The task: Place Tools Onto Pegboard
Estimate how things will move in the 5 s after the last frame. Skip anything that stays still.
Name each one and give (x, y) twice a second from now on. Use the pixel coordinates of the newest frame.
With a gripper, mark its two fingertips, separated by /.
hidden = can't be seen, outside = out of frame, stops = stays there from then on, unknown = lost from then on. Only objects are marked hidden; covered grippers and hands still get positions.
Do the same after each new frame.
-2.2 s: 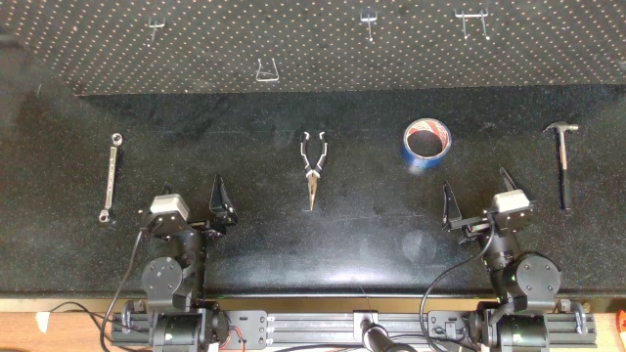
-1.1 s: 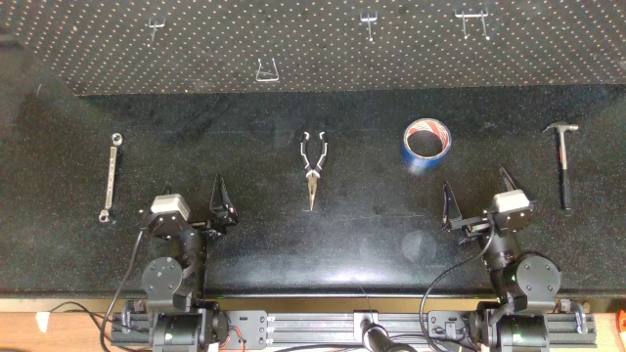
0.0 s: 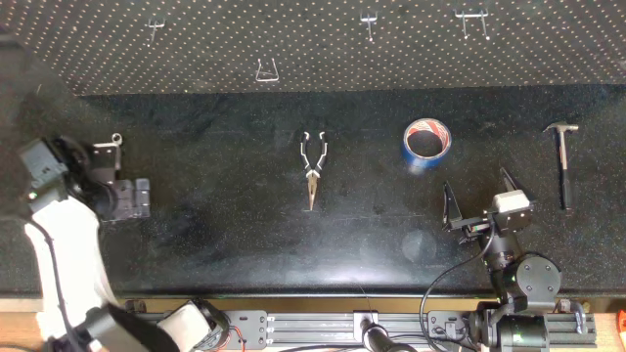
silver ring wrench: (111, 178) (111, 178) (111, 178) (120, 154) (130, 129) (140, 110) (148, 104) (156, 98) (156, 95) (160, 83) (171, 61)
left gripper: (106, 194)/(153, 190) (85, 181)/(129, 180) (98, 175)/(134, 175) (111, 153)/(137, 152) (125, 128)/(141, 128) (137, 111)/(146, 110) (145, 105)/(154, 104) (153, 100)/(162, 99) (153, 97)/(161, 96) (156, 86)/(166, 85) (120, 141)/(163, 134)

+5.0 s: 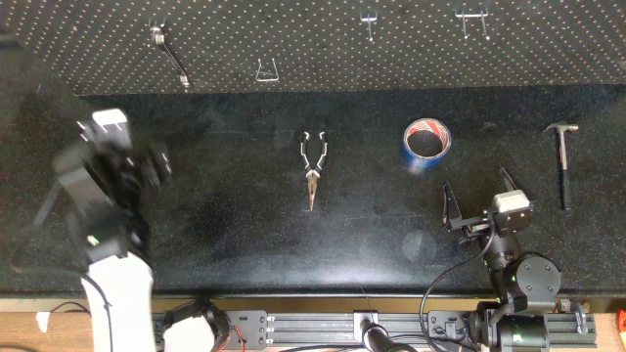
black and white needle-nose pliers: (313, 167) (313, 167) (313, 167) (313, 167) (313, 167) (313, 167) (313, 167) (313, 167) (314, 167) (316, 166) (301, 157)
left gripper: (117, 145)/(162, 138) (188, 142)/(228, 141) (259, 139)/(293, 144) (291, 145)/(321, 150) (292, 154)/(322, 158) (304, 162)/(333, 162) (304, 158)/(336, 154) (300, 155)/(337, 151) (301, 154)/(334, 152) (306, 154)/(328, 153) (291, 145)/(312, 143)

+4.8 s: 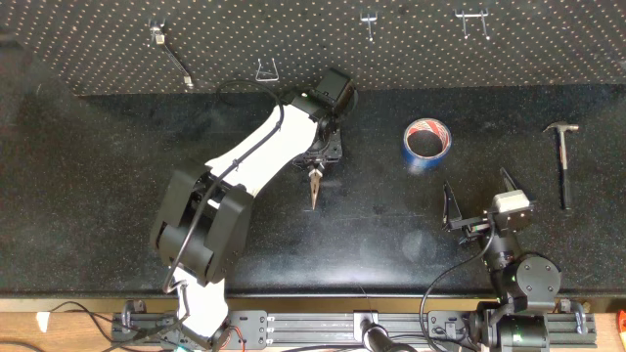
black and white needle-nose pliers: (316, 166) (279, 144) (248, 68) (251, 57) (253, 56) (255, 61) (257, 66) stops
left gripper: (306, 154)/(328, 153) (267, 131)/(290, 129) (235, 64)/(257, 58) (237, 54)/(260, 48) (227, 72)/(255, 66) (208, 109)/(246, 103) (189, 146)/(237, 141) (180, 172)/(232, 167) (180, 180)/(231, 175) stops

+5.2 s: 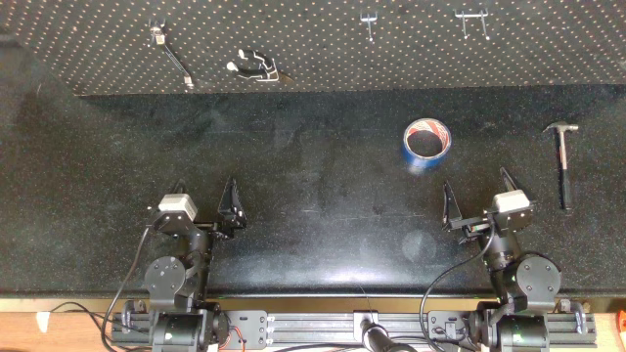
blue tape roll: (426, 144) (426, 144) (426, 144) (426, 144) (426, 144) (426, 144) (412, 105) (397, 66) (382, 38) (372, 35) (368, 37)
right gripper: (445, 181)/(502, 167) (445, 181)/(502, 167) (446, 180)/(503, 167) (442, 172)/(497, 161) (409, 144)/(457, 138) (392, 151)/(426, 147) (381, 113)/(405, 110) (369, 75)/(383, 73) (356, 47)/(364, 45) (345, 44)/(357, 41) (353, 73)/(378, 65)

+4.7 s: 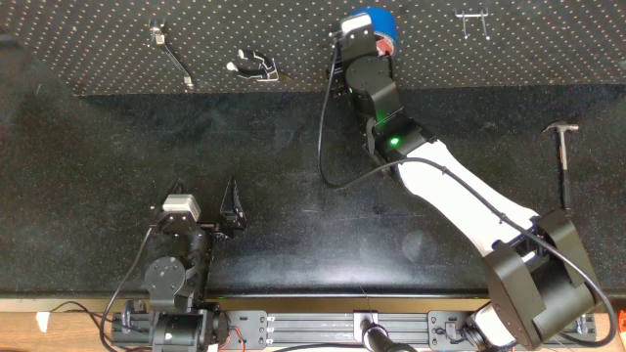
claw hammer with black handle: (563, 162) (563, 162) (563, 162) (563, 162) (563, 162) (567, 162) (582, 61) (492, 57) (485, 53) (499, 65) (488, 59)
right gripper: (342, 45)/(357, 41) (360, 92)/(391, 81) (487, 156)/(522, 153) (547, 185)/(582, 185) (551, 183)/(579, 183) (564, 183)/(572, 183) (561, 94)/(572, 96) (480, 86)/(490, 88) (474, 81)/(484, 83) (487, 96)/(497, 98) (474, 91)/(491, 91)

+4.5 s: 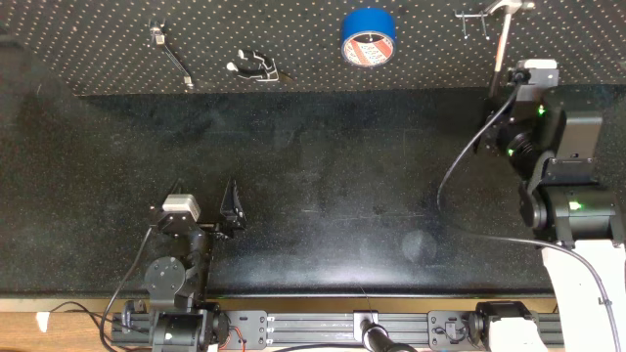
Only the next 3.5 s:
claw hammer with black handle: (499, 65) (488, 59) (476, 54) (469, 49) (469, 46) stops
right gripper: (487, 96)/(497, 98) (474, 91)/(491, 91) (460, 85)/(486, 85) (451, 98)/(485, 96) (450, 136)/(493, 133) (448, 175)/(501, 169) stops

